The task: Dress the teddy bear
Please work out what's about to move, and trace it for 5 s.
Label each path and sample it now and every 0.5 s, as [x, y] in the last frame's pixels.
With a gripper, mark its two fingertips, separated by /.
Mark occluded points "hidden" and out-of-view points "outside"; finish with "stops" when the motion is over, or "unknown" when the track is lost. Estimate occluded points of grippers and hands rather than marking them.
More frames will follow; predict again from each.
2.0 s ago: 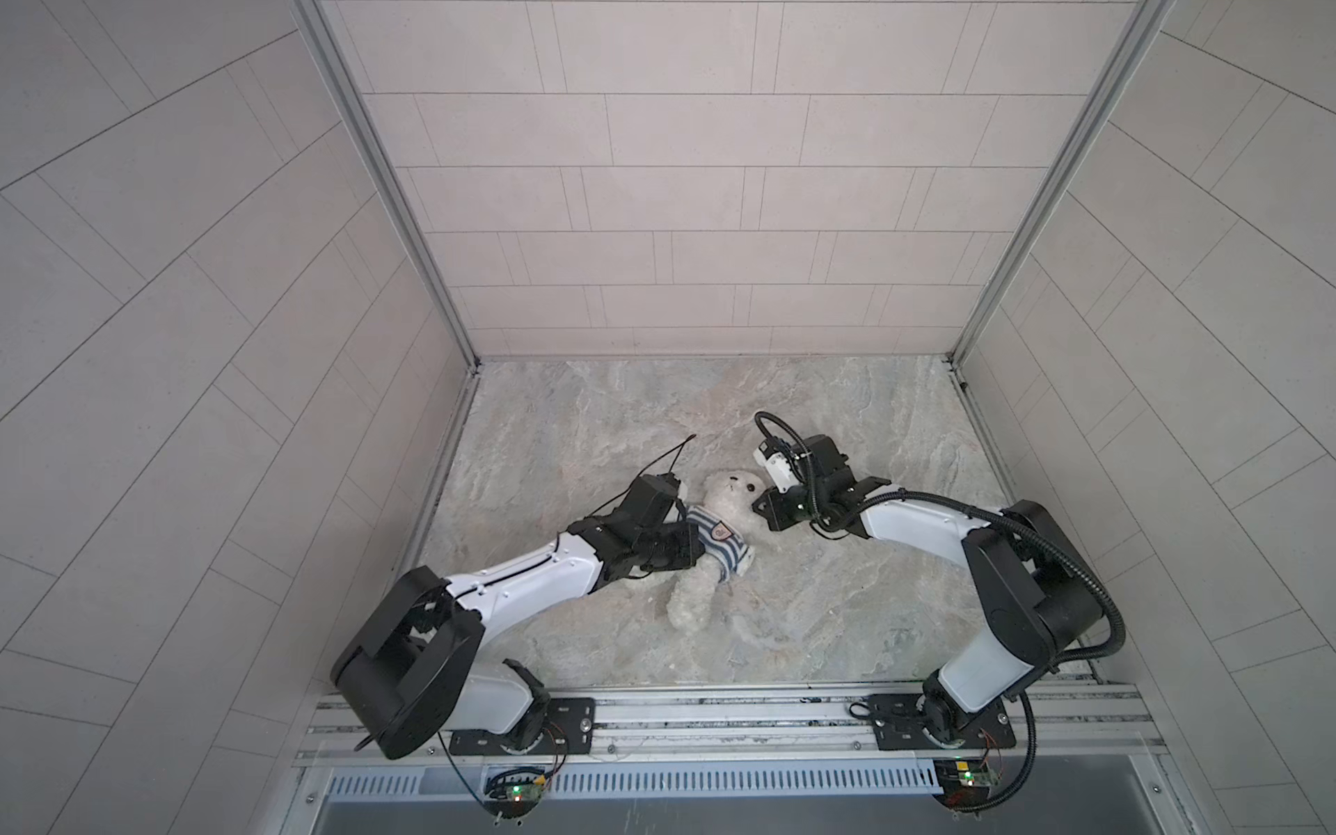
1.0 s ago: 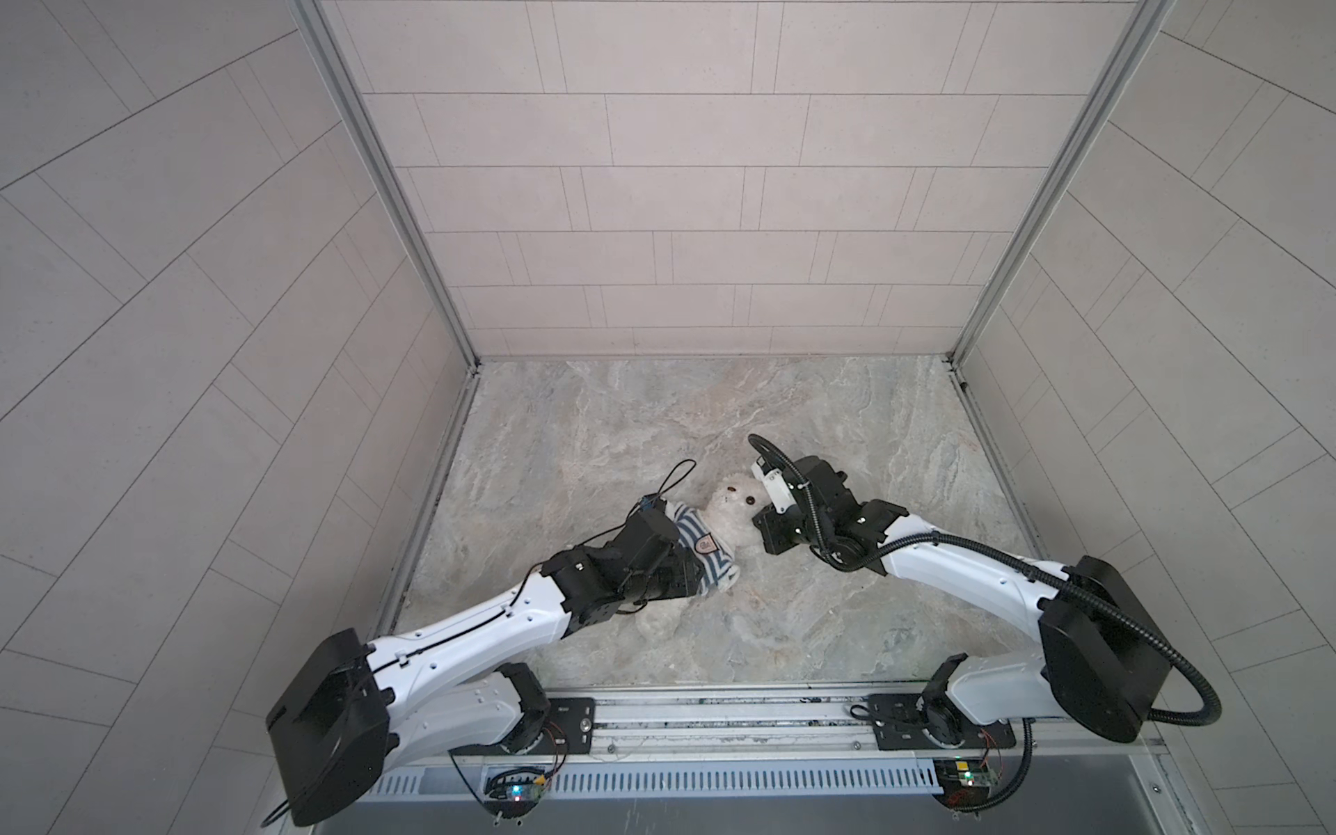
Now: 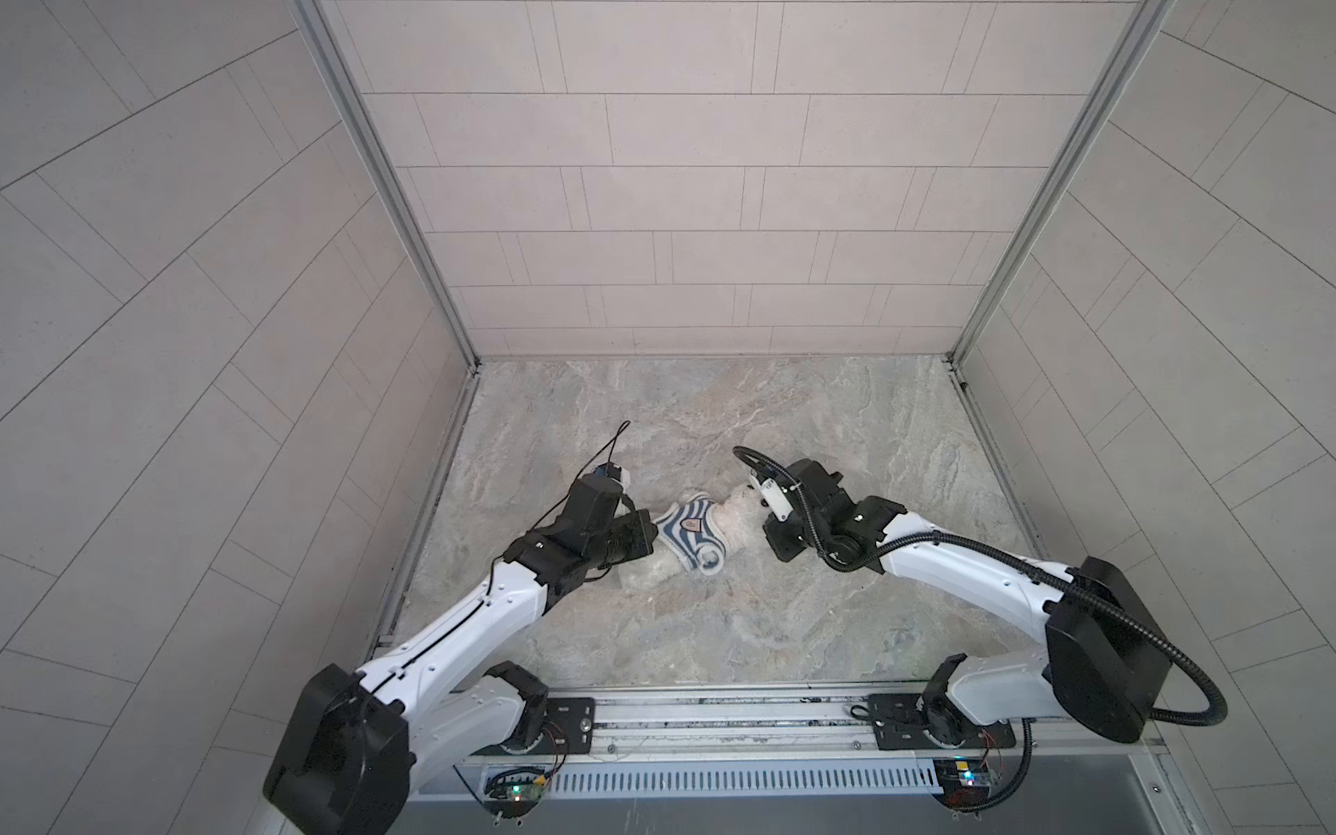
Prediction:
white teddy bear: [697, 534] [701, 529] [705, 523] [710, 522] [712, 524] [714, 524] [712, 516] [701, 499] [691, 495] stops
blue and white striped sweater: [691, 534] [693, 529] [695, 523] [699, 520] [704, 520] [701, 518] [699, 514] [699, 499] stops
left gripper: [658, 528]/[658, 536] [664, 525]/[663, 534] [671, 522]/[669, 531] [676, 522]/[674, 530] [678, 522]/[676, 530] stops
right gripper: [762, 524]/[766, 532] [767, 537]/[779, 534] [771, 551]/[793, 536] [724, 559]/[737, 547] [708, 562]/[716, 551] [699, 549]/[706, 541] [699, 543]/[706, 534] [708, 524]/[712, 516] [714, 497]/[718, 488] [704, 493]/[708, 484] [701, 488]/[706, 480]

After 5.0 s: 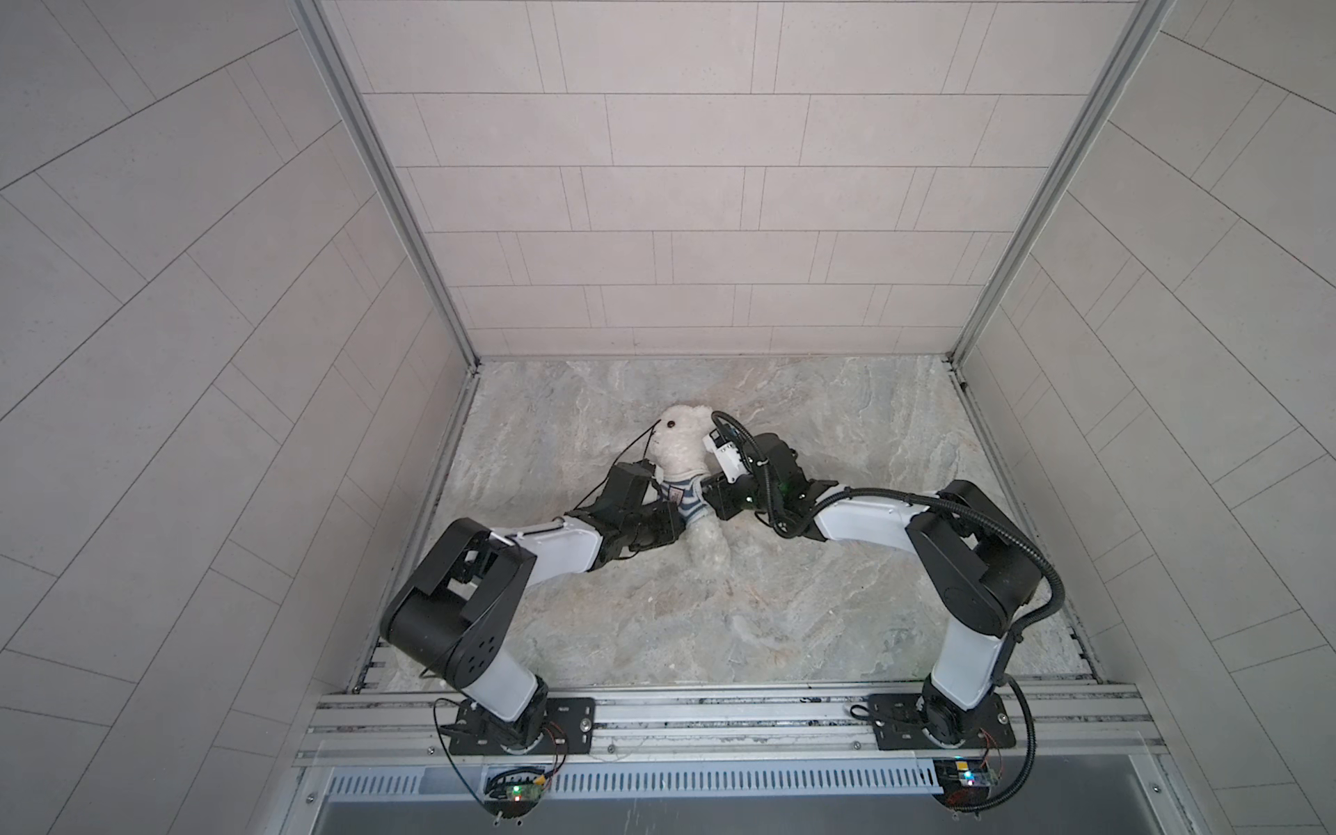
white teddy bear: [685, 491] [687, 493] [704, 534] [716, 536] [733, 545] [736, 547] [740, 550] [744, 554] [744, 558] stops
blue and white striped sweater: [689, 497] [687, 495] [699, 534] [710, 539] [726, 543] [730, 543] [736, 546] [742, 550] [744, 555] [744, 561] [751, 570]
left gripper: [687, 518]/[685, 526] [681, 518]/[678, 526] [670, 518]/[668, 526] [687, 534]/[685, 543] [704, 543]/[701, 551] [710, 544]/[708, 553] [714, 549]/[712, 557] [717, 554]/[715, 563] [733, 561]/[728, 573] [737, 549]/[732, 563] [749, 559]/[745, 572]
right gripper: [701, 488]/[706, 480] [714, 495]/[718, 486] [731, 543]/[735, 534] [722, 549]/[739, 528] [745, 580]/[768, 562] [756, 580]/[772, 567] [774, 579]/[785, 569] [793, 578]/[801, 572] [782, 584]/[791, 576] [784, 587]/[792, 579] [797, 589]/[804, 580]

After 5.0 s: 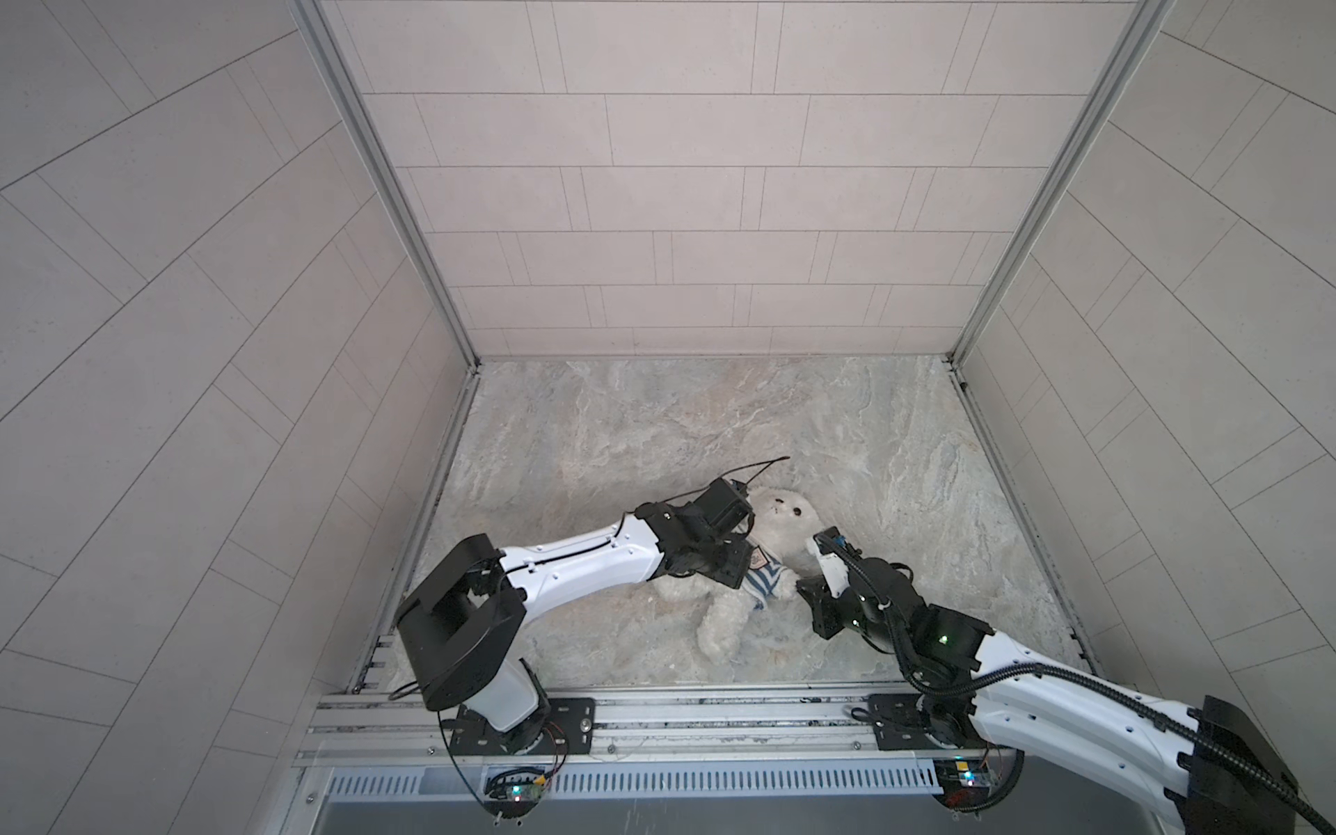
left gripper: [749, 559]/[745, 572] [735, 582]/[731, 593] [747, 534]/[741, 547] [758, 559]/[753, 570] [765, 572]/[760, 582] [766, 572]/[762, 582] [760, 562]/[756, 572] [728, 536]/[724, 547] [725, 566]/[721, 576] [726, 565]/[721, 576] [723, 551]/[716, 565]
right gripper: [797, 589]/[804, 580] [799, 589]/[806, 580] [799, 589]/[806, 580] [790, 583]/[798, 576] [793, 581]/[803, 575] [805, 582]/[818, 575] [785, 576]/[793, 569] [762, 573]/[770, 564] [772, 596]/[781, 588] [780, 592]/[788, 585] [782, 580]/[791, 574]

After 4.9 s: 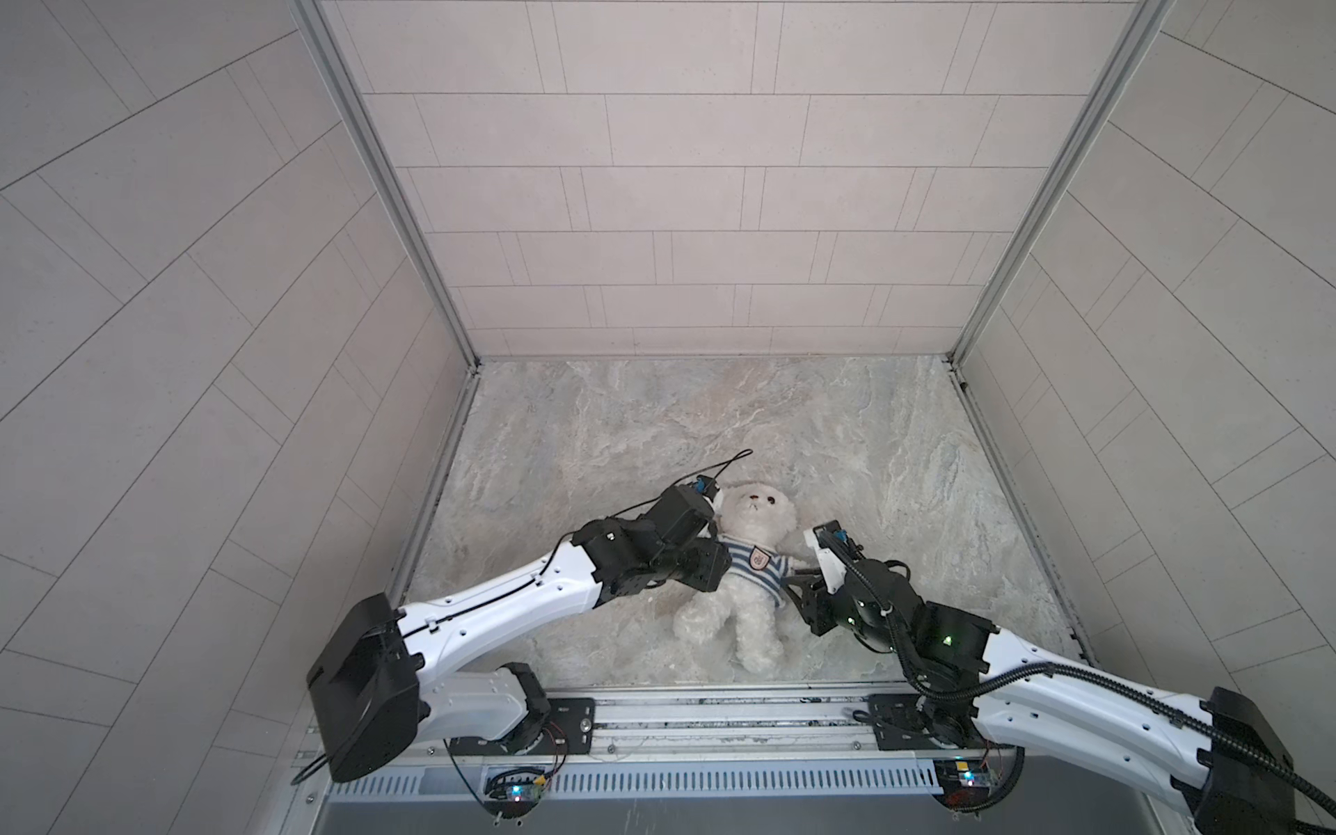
white teddy bear: [745, 572] [744, 570] [743, 570] [743, 570] [737, 570] [673, 532] [632, 515] [662, 528] [700, 548] [720, 558] [721, 558]
blue and white striped sweater: [751, 568] [747, 565] [745, 564] [745, 564] [739, 564] [672, 534] [631, 521] [665, 529] [705, 545] [725, 555] [725, 560]
left gripper: [729, 557]/[722, 570] [707, 533]/[699, 552] [711, 538]/[706, 545] [708, 537]/[706, 543] [704, 536]/[702, 543] [657, 509]/[656, 517] [630, 495]/[630, 506] [694, 513]/[690, 524] [767, 545]/[759, 557] [766, 542]/[759, 559] [731, 535]/[725, 554]
right gripper: [783, 582]/[791, 576] [781, 574]/[789, 568] [781, 572]/[789, 566] [779, 570]/[787, 564] [779, 570]/[791, 562] [781, 566]/[806, 554] [789, 560]/[822, 548] [817, 550]/[854, 543] [836, 545]/[874, 542] [828, 548]/[867, 545] [796, 553]/[830, 548]

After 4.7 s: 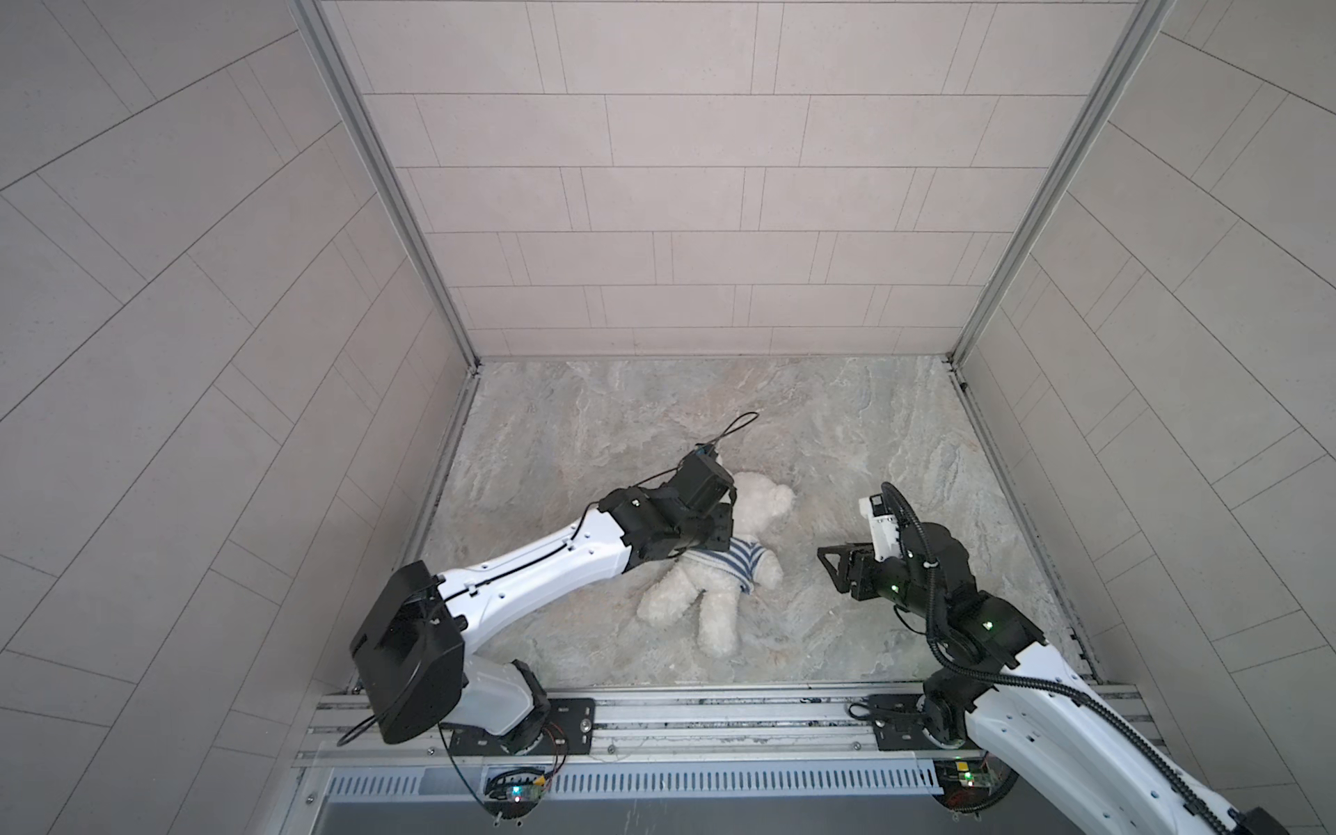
left gripper: [733, 522]/[726, 543] [730, 546]/[724, 565] [727, 567]/[721, 582] [720, 573]/[716, 583] [719, 578]/[714, 588] [717, 576]/[710, 591] [710, 548]/[701, 575] [687, 502]/[682, 526] [690, 508]/[675, 534] [702, 514]/[681, 542] [715, 518]/[701, 538]
right gripper: [816, 551]/[856, 547] [779, 555]/[807, 548] [749, 561]/[765, 553] [745, 580]/[754, 574] [745, 595]/[753, 587] [748, 594]/[759, 585] [761, 578]/[782, 567] [762, 579]/[787, 567] [772, 582]/[793, 572] stops

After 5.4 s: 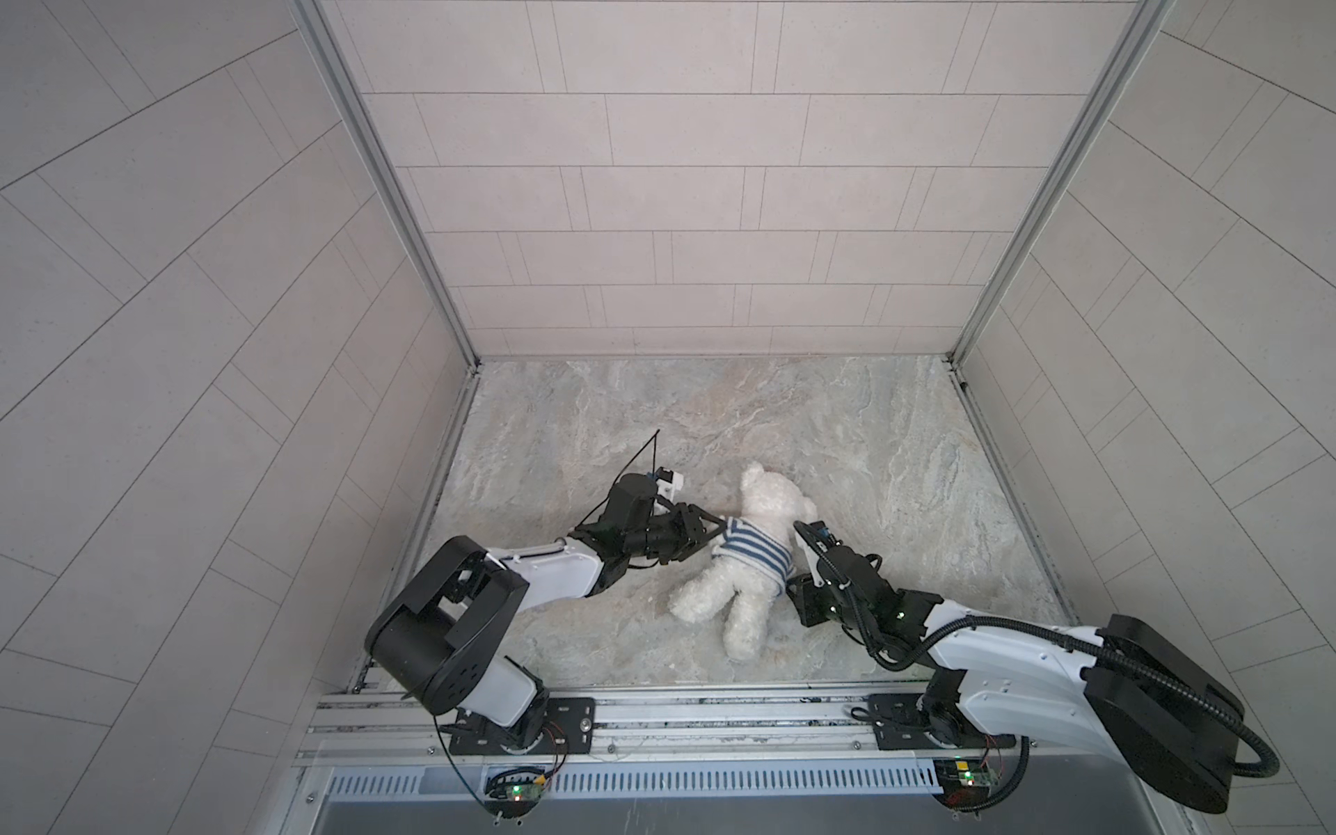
white teddy bear: [751, 555] [751, 555] [699, 529] [630, 522] [626, 527] [648, 534] [669, 541] [678, 547] stops
blue and white striped sweater: [754, 551] [754, 551] [703, 523] [634, 520] [631, 526] [654, 532] [675, 537] stops
left gripper: [724, 522]/[720, 530] [724, 520]/[720, 528] [678, 497]/[674, 507] [631, 497]/[628, 507] [649, 507]/[646, 518] [692, 518]/[687, 530] [727, 524]/[721, 539] [713, 495]/[709, 525] [651, 482]/[651, 520] [543, 492]/[602, 493] [500, 497]/[584, 473]
right gripper: [785, 584]/[799, 576] [787, 584]/[802, 576] [794, 568]/[820, 556] [795, 564]/[825, 551] [797, 562]/[827, 550] [800, 561]/[830, 548] [802, 559]/[834, 546] [806, 554]/[839, 541] [822, 534]/[860, 543] [871, 500]/[908, 514] [890, 479]/[929, 494]

